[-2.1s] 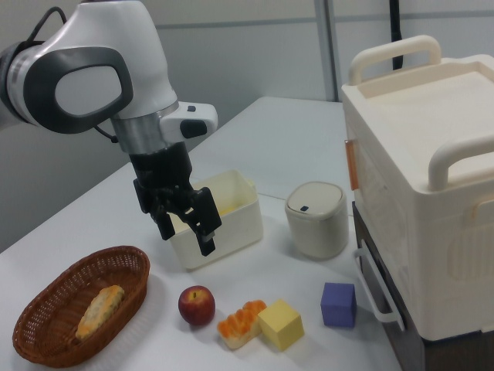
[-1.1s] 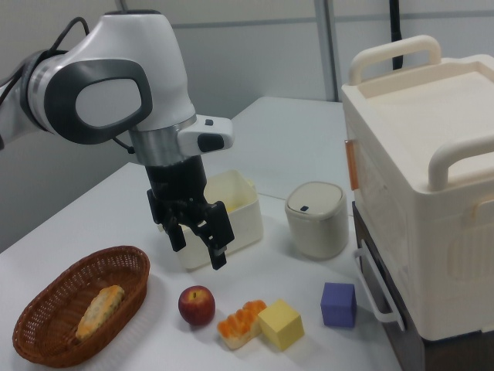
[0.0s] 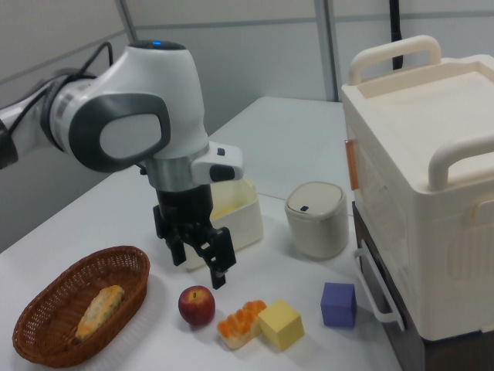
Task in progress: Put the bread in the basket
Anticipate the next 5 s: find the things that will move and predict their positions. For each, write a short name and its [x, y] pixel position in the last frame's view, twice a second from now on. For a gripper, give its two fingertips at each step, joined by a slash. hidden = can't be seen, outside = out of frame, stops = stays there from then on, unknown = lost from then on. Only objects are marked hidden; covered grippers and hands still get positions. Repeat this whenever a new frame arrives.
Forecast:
orange-topped bread roll: [242, 325] [242, 325] [242, 325] [242, 325] [237, 315] [230, 303] [216, 292] [161, 280] [121, 278] [136, 310] [147, 334]
gripper: [219, 285]/[183, 264] [251, 296]/[216, 276] [251, 314]/[223, 292] [245, 335]/[228, 310] [246, 342]/[230, 319] [239, 331]/[231, 320] [218, 305]/[209, 295] [155, 278]/[146, 270] [116, 286]/[103, 277] [117, 278]/[95, 270] [158, 276]/[134, 266]

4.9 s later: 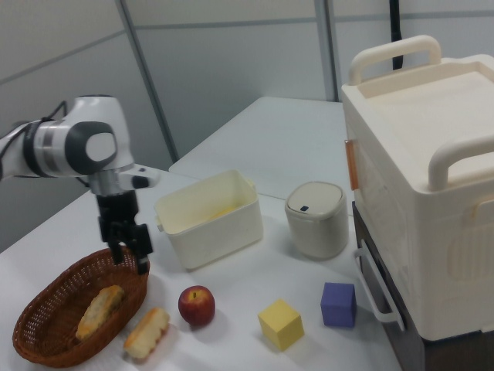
orange-topped bread roll: [147, 334] [149, 334] [152, 335] [152, 335] [152, 335] [152, 334] [156, 308] [144, 299] [132, 290] [123, 284] [123, 284]
gripper: [144, 273]/[121, 263] [170, 296]/[144, 285] [183, 326]/[156, 314] [173, 329]/[146, 315] [166, 326]/[139, 312] [171, 335]/[149, 325] [170, 308]/[159, 302] [135, 286]/[124, 282] [113, 276]/[93, 270] [142, 263]/[119, 256] [195, 264]/[168, 256]

